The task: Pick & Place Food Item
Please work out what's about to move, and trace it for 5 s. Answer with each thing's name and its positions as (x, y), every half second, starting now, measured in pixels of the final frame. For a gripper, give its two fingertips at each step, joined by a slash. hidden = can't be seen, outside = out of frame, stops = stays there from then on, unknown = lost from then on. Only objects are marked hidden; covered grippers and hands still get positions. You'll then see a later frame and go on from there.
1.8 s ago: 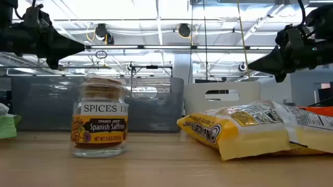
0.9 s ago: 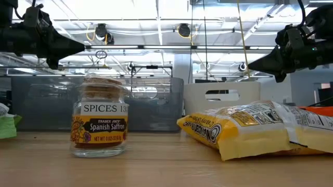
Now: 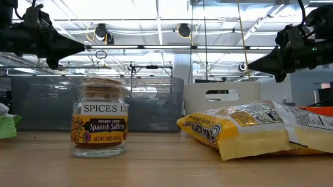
robot's left gripper: (86, 48)/(86, 46) (86, 48)/(86, 46) (86, 48)/(86, 46) (87, 47)/(86, 45) (84, 28)/(84, 26) (110, 6)/(111, 4) outside outside (124, 25)/(128, 17) (118, 38)/(123, 31) (119, 54)/(124, 47)
robot's right gripper: (251, 81)/(251, 81) (249, 74)/(249, 74) (247, 59)/(247, 59) (235, 19)/(235, 19) (215, 10)/(215, 10) (208, 20)/(208, 20) (187, 22)/(188, 22) (183, 21)/(183, 22) (186, 21)/(186, 22) (184, 18)/(185, 29) (191, 14)/(195, 28)

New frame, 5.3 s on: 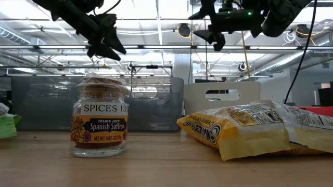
robot's left gripper: (122, 59)/(127, 52) (124, 54)/(128, 46) (107, 45)/(112, 36) (101, 51)/(105, 42) (102, 50)/(106, 40) (117, 50)/(120, 40) (130, 49)/(132, 36) (133, 44)/(135, 30) stops
robot's right gripper: (188, 21)/(192, 33) (183, 27)/(185, 41) (203, 24)/(204, 38) (234, 51)/(239, 65) (281, 77)/(291, 86) (300, 96)/(310, 99) (306, 106)/(310, 109) (316, 115)/(316, 118) (321, 120)/(321, 122) (313, 123)/(313, 124) (312, 123)/(312, 123)

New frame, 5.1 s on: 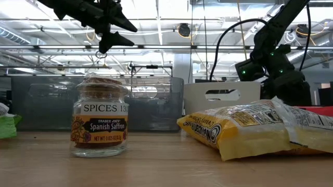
metal spoon: hidden hidden hidden (182, 29) (158, 26) (150, 22) (149, 21) (149, 23) (148, 26) (147, 29) (146, 32)
robot's left gripper: (135, 44)/(137, 30) (135, 44)/(138, 32) (135, 43)/(138, 30) (146, 10)/outside (154, 38)/(154, 20) (156, 39)/(157, 22) (156, 40)/(157, 23) (156, 38)/(157, 25) (157, 34)/(157, 27) (157, 32)/(157, 31) (157, 31)/(157, 31)
robot's right gripper: (314, 122)/(314, 122) (289, 100)/(289, 100) (242, 67)/(242, 67) (188, 30)/(188, 30) (169, 32)/(169, 32) (166, 32)/(166, 32) (165, 32)/(165, 32) (166, 32)/(166, 32) (166, 32)/(166, 32) (166, 34)/(166, 34) (165, 30)/(165, 32)

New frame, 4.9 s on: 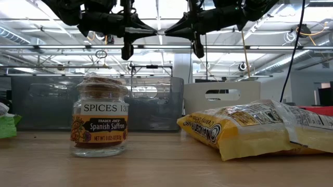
metal spoon: (146, 32) (145, 32) (145, 33) (132, 35) (100, 31) (83, 29) (99, 31) (135, 28) (152, 38) (152, 56) (156, 66)
robot's left gripper: (157, 31)/(157, 31) (157, 31)/(157, 30) (155, 31)/(155, 31) (140, 31)/(140, 31) (110, 29)/(110, 28) (99, 29)/(99, 29) (111, 30)/(111, 30) (144, 32)/(144, 32) (156, 41)/(156, 41) (156, 60)/(156, 60) (161, 80)/(161, 79)
robot's right gripper: (165, 32)/(166, 33) (164, 26)/(166, 36) (164, 22)/(166, 34) (166, 20)/(168, 30) (168, 23)/(170, 33) (166, 29)/(169, 38) (189, 27)/(189, 38) (223, 28)/(221, 41) (226, 27)/(223, 40) (225, 30)/(223, 43) (225, 33)/(223, 46)

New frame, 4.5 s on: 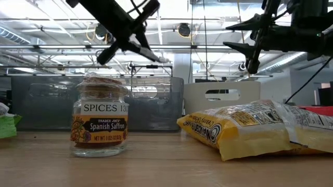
metal spoon: (152, 56) (156, 66) (160, 77) (163, 86) (164, 93) (165, 100) (166, 103) (167, 102) stops
translucent gray bin: (141, 104) (141, 104) (141, 104) (141, 104) (141, 104) (141, 104) (141, 104) (141, 104) (144, 104) (146, 103) (146, 99)
translucent gray bin: (54, 103) (54, 103) (54, 103) (54, 103) (54, 103) (54, 103) (54, 103) (54, 103) (57, 94) (60, 91) (61, 94)
robot's left gripper: (156, 60)/(156, 60) (161, 80)/(161, 79) (157, 77)/(157, 77) (166, 87)/(166, 87) (162, 93)/(162, 93) (165, 97)/(165, 97) (165, 105)/(165, 105) (160, 110)/(160, 110) (164, 115)/(164, 115) (164, 116)/(164, 115) (160, 117)/(168, 115)
robot's right gripper: (225, 30)/(223, 43) (225, 33)/(223, 46) (224, 35)/(223, 47) (224, 37)/(223, 50) (224, 38)/(223, 50) stops

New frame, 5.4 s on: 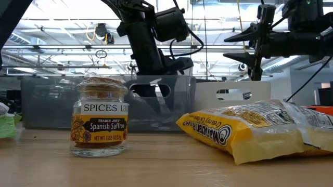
metal spoon: (161, 99) (156, 110) (151, 121) stops
robot's left gripper: (160, 110)/(171, 106) (162, 86)/(172, 80) (157, 20)/(163, 9) outside (154, 5)/outside (105, 15)/(109, 5) (95, 33)/(102, 29) (92, 57)/(99, 57) (81, 62)/(90, 63) (86, 64)/(96, 65) (73, 73)/(86, 69)
robot's right gripper: (224, 42)/(223, 54) (224, 43)/(223, 55) (223, 40)/(223, 53) (223, 39)/(223, 52) (223, 39)/(223, 51) (223, 44)/(223, 56) (223, 48)/(223, 60) (223, 49)/(223, 61) (223, 49)/(223, 61) (223, 49)/(223, 61) (222, 53)/(224, 63)

